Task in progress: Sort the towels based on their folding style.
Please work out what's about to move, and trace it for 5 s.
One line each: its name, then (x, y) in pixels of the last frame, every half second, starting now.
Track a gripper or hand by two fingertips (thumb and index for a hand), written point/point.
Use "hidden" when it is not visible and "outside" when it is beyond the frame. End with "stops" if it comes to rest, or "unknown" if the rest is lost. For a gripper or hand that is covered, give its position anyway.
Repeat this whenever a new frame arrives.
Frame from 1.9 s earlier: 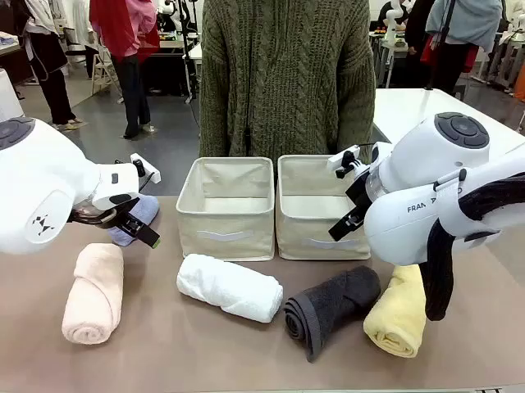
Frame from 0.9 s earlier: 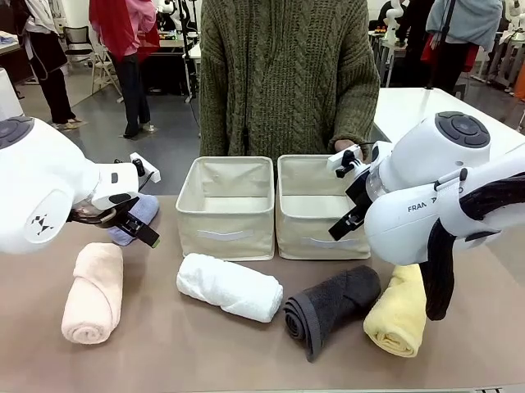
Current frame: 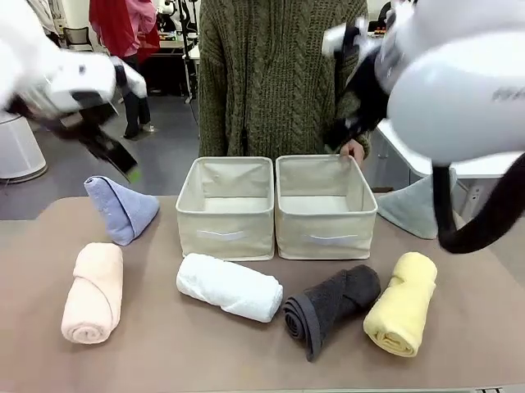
hand on the right: (344, 156)/(358, 165) (342, 156)/(356, 165) outside outside outside outside outside (356, 167)/(361, 175) (360, 118)/(375, 131) (341, 132)/(367, 157) (319, 225)/(345, 265)
robot's left gripper: (137, 184)/(108, 163) (82, 134)/(50, 104) (85, 140)/(53, 111) (21, 122)/(32, 117) outside outside outside outside stops
robot's right gripper: (364, 134)/(329, 156) (427, 111)/(378, 139) (415, 107)/(368, 135) (464, 105)/(423, 109) outside outside outside outside outside outside outside

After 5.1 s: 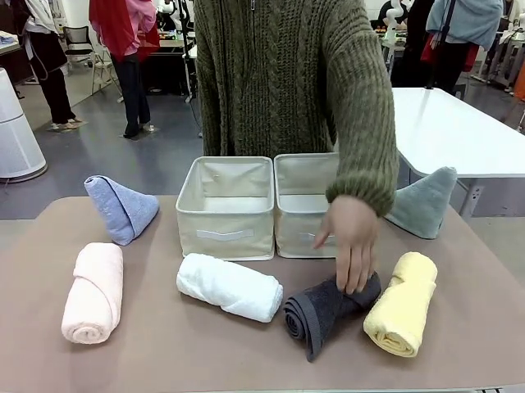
dark gray rolled towel: (331, 306) (331, 306) (328, 302) (325, 213) (331, 104) (324, 137) (317, 169) (314, 187) stops
blue triangle-folded towel: (121, 209) (121, 209) (121, 209) (121, 209) (121, 209) (121, 209) (121, 209) (121, 209) (120, 210) (119, 211) (95, 181)
hand on the left: outside outside outside outside outside outside (286, 139)/(288, 154) (286, 139)/(288, 155) (284, 140)/(287, 155) (257, 150)/(251, 156) outside
hand on the right: (316, 246)/(341, 289) (317, 280)/(338, 326) (317, 278)/(336, 318) (327, 189)/(342, 229) (342, 83)/(335, 118) (328, 116)/(321, 151) (315, 150)/(308, 183) (307, 171)/(297, 201) (305, 176)/(295, 206) (310, 154)/(311, 170) outside
robot's left gripper: outside (4, 115)/outside (63, 164)/(38, 159) (61, 163)/(36, 158) (65, 166)/(40, 162) (107, 173)/(73, 173) (118, 190)/(85, 185) (117, 199)/(97, 196) (109, 199)/(96, 197) (104, 200)/(98, 199) (94, 174)/(89, 173)

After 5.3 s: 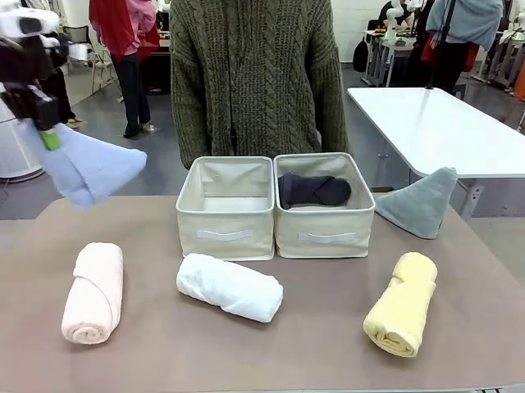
pink rolled towel: (94, 294) (94, 294) (94, 294) (94, 294) (94, 294) (94, 294) (108, 235) (121, 176) (153, 107) (266, 77) (321, 121)
blue triangle-folded towel: (80, 163) (66, 169) (63, 170) hidden hidden hidden hidden hidden hidden (2, 165) (69, 154)
hand on the left: outside outside (185, 113)/(178, 123) (128, 147)/(113, 165) (85, 228)/(60, 247) (117, 277)/(71, 289) (128, 225)/(88, 239) (139, 173)/(104, 190) (167, 110)/(138, 127) (262, 66)/(261, 81) (316, 103)/(324, 122)
hand on the right: outside outside outside outside outside outside outside outside outside (361, 174)/(368, 188) (352, 160)/(358, 173)
robot's left gripper: (53, 149)/(48, 147) (13, 155)/(9, 153) (26, 152)/(23, 150) outside outside outside outside outside outside outside (31, 126)/(28, 121)

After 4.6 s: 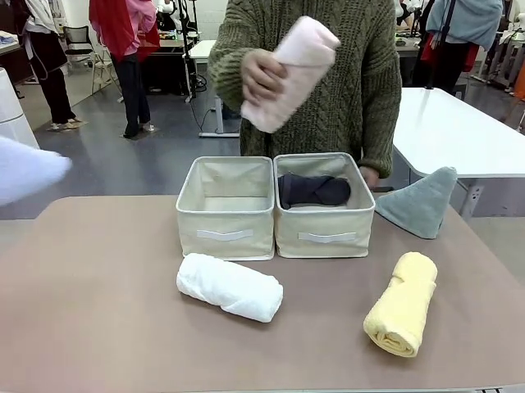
pink rolled towel: (290, 75) (329, 133) (323, 165) (319, 188) (318, 197) (317, 203) stops
blue triangle-folded towel: (2, 165) (86, 151) (97, 148) (121, 145) (164, 145) (192, 146) (202, 156) (214, 171) (219, 189) (217, 201) (211, 208)
hand on the left: (281, 61)/(286, 75) (325, 114)/(333, 133) (301, 162)/(316, 172) (288, 193)/(306, 199) (289, 200)/(307, 207) (290, 204)/(309, 212) (304, 175)/(318, 185) (295, 138)/(298, 149) (249, 150)/(248, 158) outside outside
hand on the right: (361, 174)/(368, 188) (349, 157)/(355, 170) (347, 154)/(355, 164) (345, 152)/(354, 161) (345, 152)/(354, 162) (347, 152)/(355, 162) (353, 159)/(358, 170) (358, 170)/(363, 180) outside outside outside
robot's left gripper: outside (54, 122)/(50, 118) (66, 118)/(62, 114) (114, 114)/(113, 110) (168, 116)/(168, 111) (169, 118)/(169, 112) (183, 125)/(184, 120) (192, 149)/(194, 144) (206, 167)/(207, 163) (205, 187)/(206, 183) (204, 194)/(206, 185)

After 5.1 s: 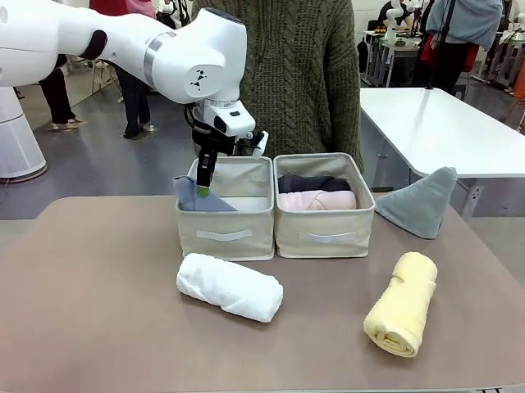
yellow rolled towel: (403, 306) (403, 306) (403, 306) (403, 306) (403, 306) (401, 307) (399, 284) (375, 231) (346, 172) (333, 163) (330, 187)
hand on the left: outside (285, 102)/(290, 111) (336, 136)/(354, 129) (373, 229)/(397, 232) (387, 273)/(410, 302) (383, 285)/(403, 323) (376, 267)/(397, 300) (347, 225)/(366, 251) (312, 178)/(328, 198) (297, 173)/(313, 187) (295, 194)/(311, 205)
hand on the right: outside outside (364, 183)/(369, 192) outside outside (365, 172)/(367, 183) (366, 173)/(369, 183) (367, 178)/(371, 188) (368, 184)/(374, 193) (362, 178)/(369, 186) (351, 164)/(360, 171)
robot's left gripper: (203, 195)/(207, 180) (202, 185)/(207, 163) (126, 149)/(138, 125) (19, 166)/(32, 141) (19, 164)/(32, 139) (16, 156)/(30, 133) outside outside outside outside outside

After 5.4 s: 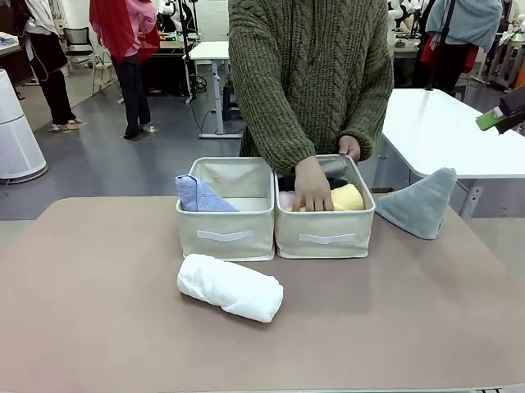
yellow rolled towel: (328, 206) (321, 213) stops
gray-green triangle-folded towel: (421, 205) (421, 205) (421, 205) (421, 205) (421, 205) (421, 205) (421, 205) (429, 194) (460, 151) hidden hidden
hand on the left: (294, 211)/(310, 219) (294, 213)/(310, 222) (298, 209)/(312, 218) (304, 192)/(318, 196) outside outside outside outside outside outside outside
hand on the right: (342, 153)/(352, 160) (342, 153)/(352, 160) (342, 153)/(352, 160) (342, 154)/(353, 161) outside outside outside outside (299, 107)/(298, 120) (267, 160)/(268, 174) (235, 212)/(238, 228)
robot's right gripper: (498, 129)/(480, 125) (506, 125)/(487, 123) (485, 128)/(458, 144) (467, 167)/(443, 178) (459, 177)/(436, 187) (448, 184)/(431, 190) (442, 189)/(437, 190) (446, 182)/(441, 184) (504, 109)/(497, 111) outside outside

